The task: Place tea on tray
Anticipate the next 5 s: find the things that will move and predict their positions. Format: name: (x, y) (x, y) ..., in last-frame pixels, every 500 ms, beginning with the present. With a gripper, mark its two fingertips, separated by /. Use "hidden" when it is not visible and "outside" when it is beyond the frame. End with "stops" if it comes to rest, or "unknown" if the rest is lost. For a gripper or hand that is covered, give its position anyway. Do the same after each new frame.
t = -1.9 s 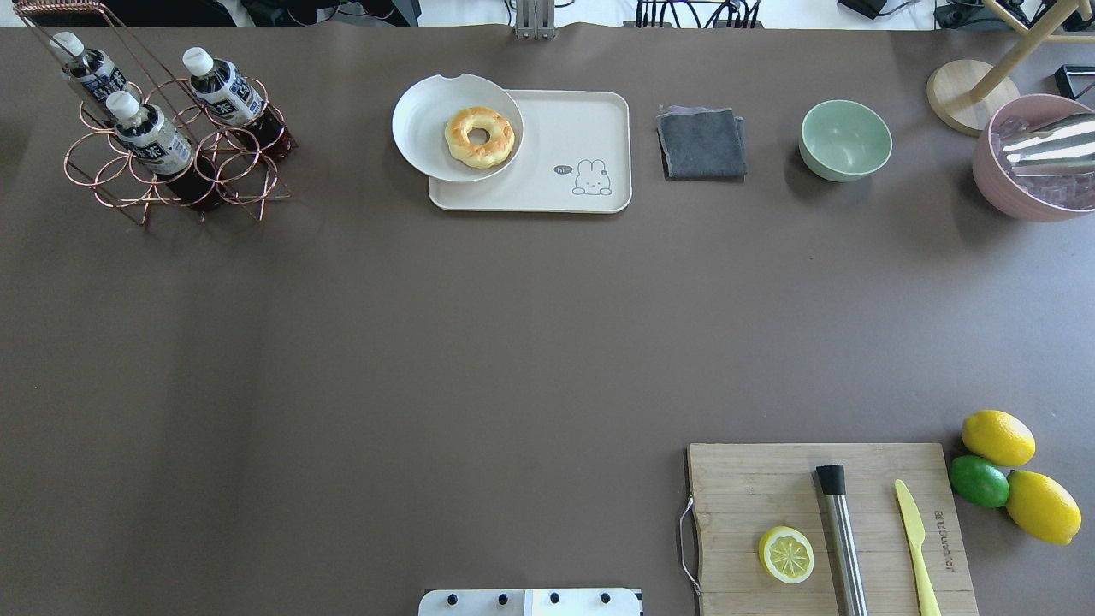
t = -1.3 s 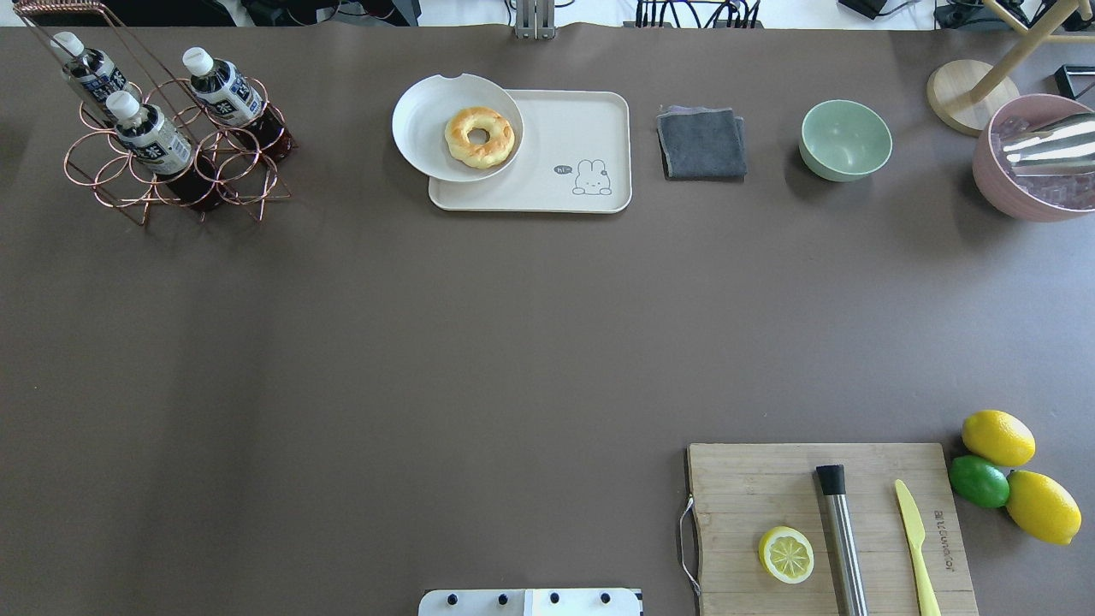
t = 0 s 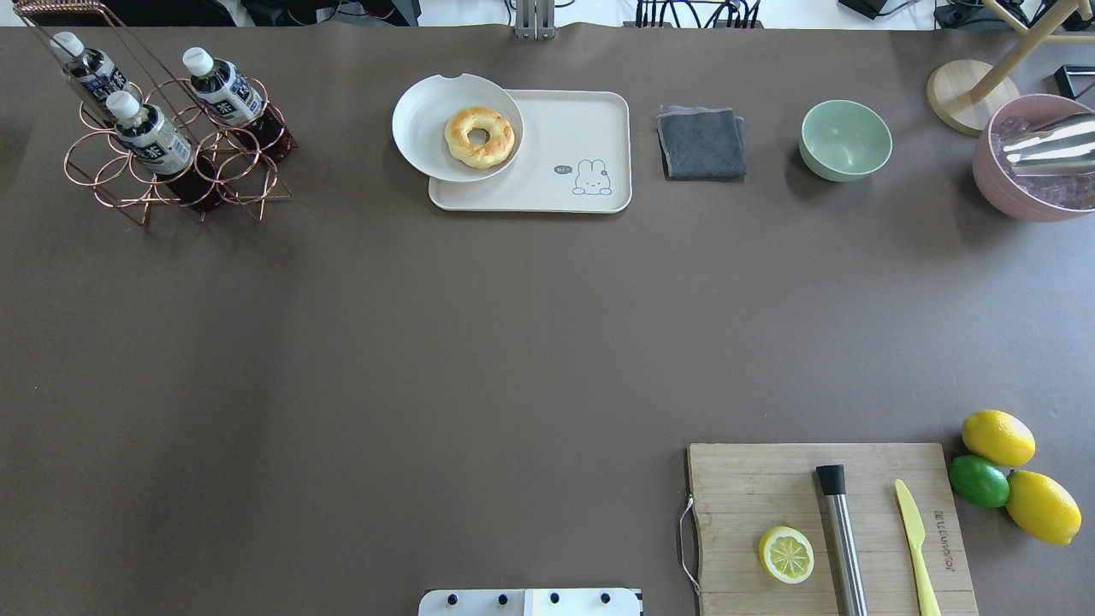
left gripper: outside outside outside outside outside (127, 133)/(123, 157) (145, 117)/(141, 145) (153, 112)/(149, 142) (154, 109)/(151, 138) stops

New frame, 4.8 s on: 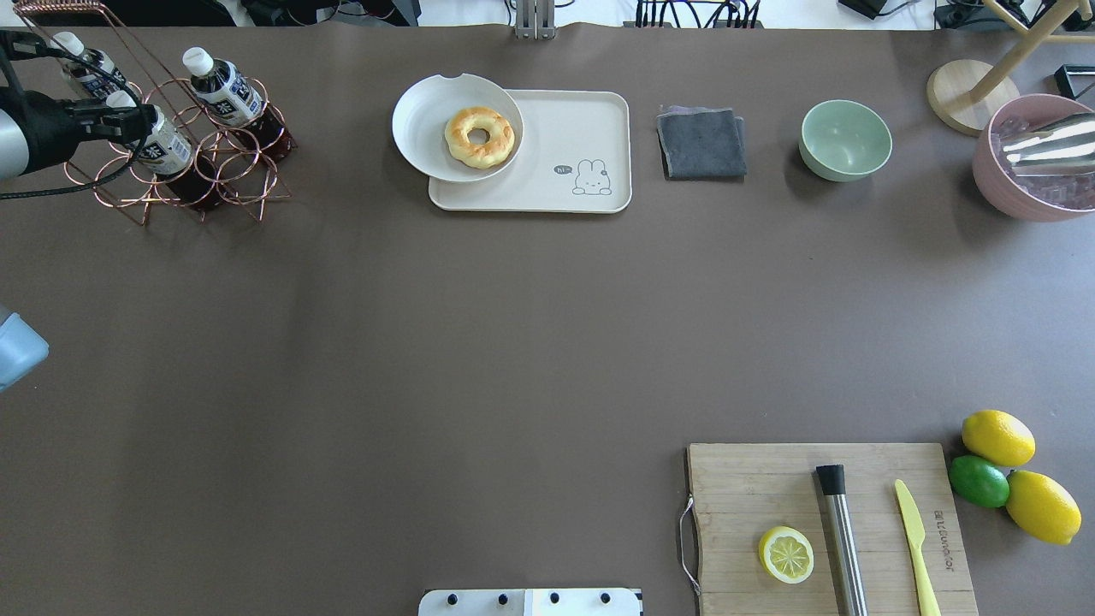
tea bottle with white cap: (166, 152) (166, 152) (166, 152) (166, 152) (166, 152) (166, 152) (164, 149) (128, 107) (89, 65) (113, 80) (288, 168)
left gripper: (151, 106)/(147, 133) (149, 103)/(146, 130) (144, 95)/(141, 124) (145, 95)/(141, 124) (147, 95)/(143, 124) (150, 92)/(147, 119) (143, 92)/(141, 112) outside outside outside (257, 94)/(255, 117)

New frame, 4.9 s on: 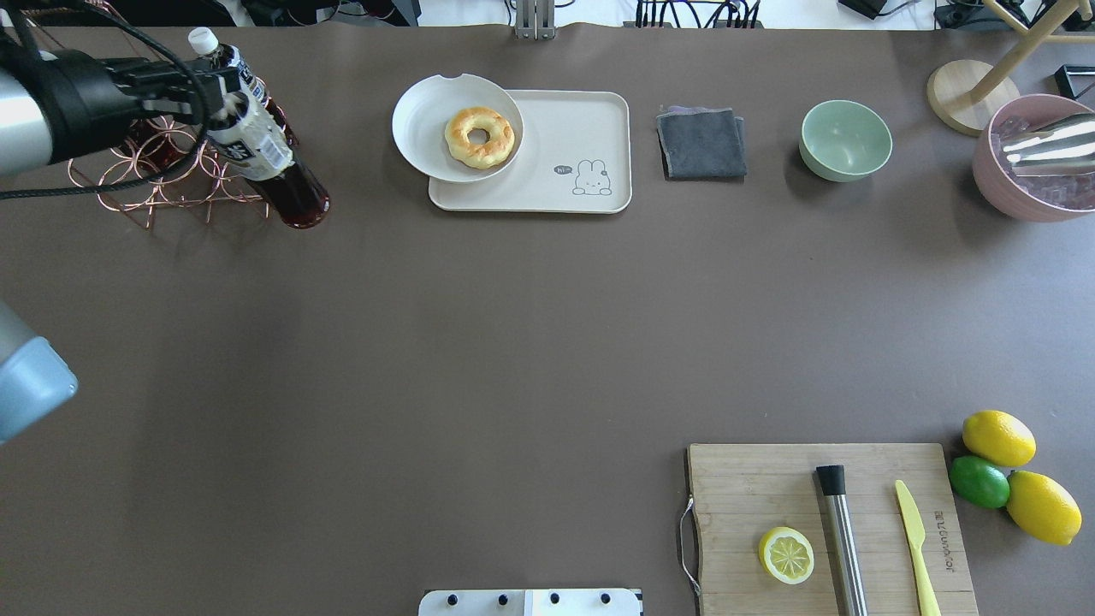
tea bottle with white cap: (267, 157) (424, 234) (476, 271) (525, 315) stops
left gripper: (234, 82)/(229, 106) (405, 172)/(422, 186) (462, 214)/(483, 225) (521, 265)/(546, 277) (512, 258)/(544, 272) (487, 230)/(520, 240) (435, 210)/(467, 217) (208, 243)/(223, 255) (41, 267)/(44, 282) outside outside
right gripper: outside outside outside outside outside outside outside outside (1005, 199)/(1009, 187) (798, 178)/(803, 164) (584, 225)/(591, 209)

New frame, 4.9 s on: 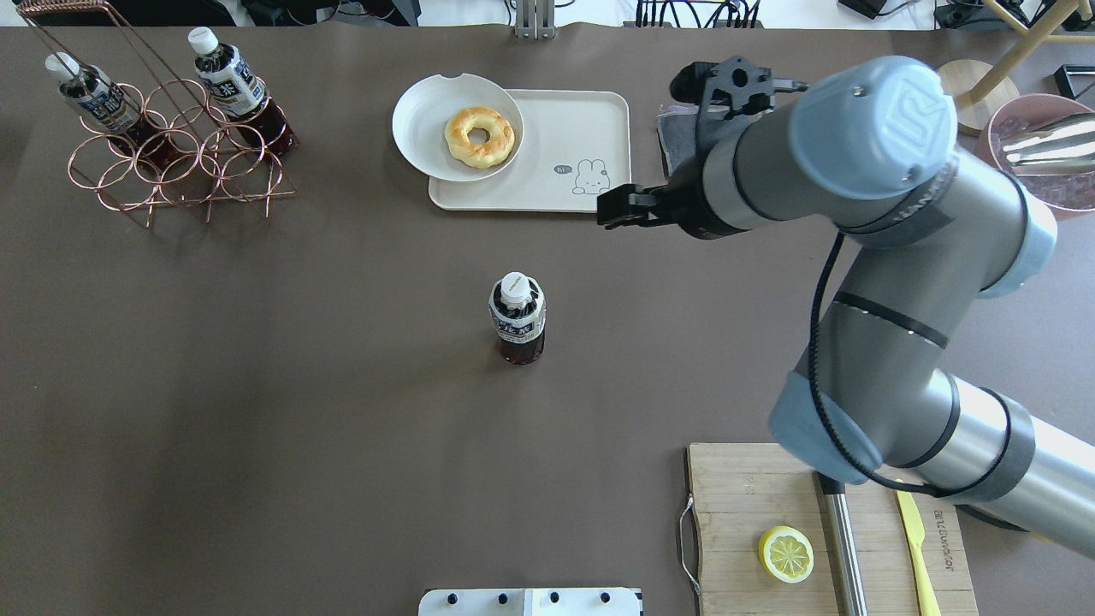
tea bottle with white cap: (518, 320) (518, 320) (518, 320) (518, 320) (518, 320) (518, 320) (518, 320) (518, 320) (518, 320) (520, 311) (526, 268)
right gripper: (599, 217)/(604, 202) (500, 265)/(528, 251) (464, 279)/(533, 278) (455, 279)/(537, 282) (459, 281)/(541, 284) (462, 281)/(544, 284) (464, 282)/(546, 285) (468, 285)/(549, 288) (478, 286)/(545, 289) (503, 277)/(532, 278) (509, 223)/(541, 225)

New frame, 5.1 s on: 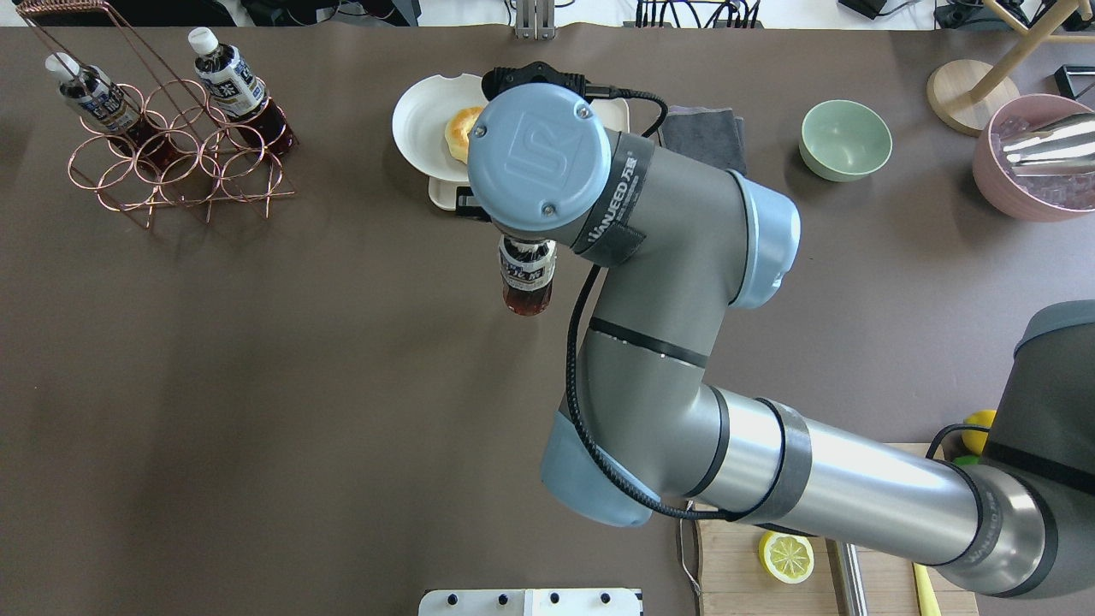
tea bottle with white cap: (527, 262) (559, 158) (580, 111) stops
right gripper: (510, 216)/(542, 217) (546, 100)/(577, 102) (571, 52)/(600, 54) (578, 52)/(608, 53) (568, 57)/(618, 60) outside outside outside outside outside outside

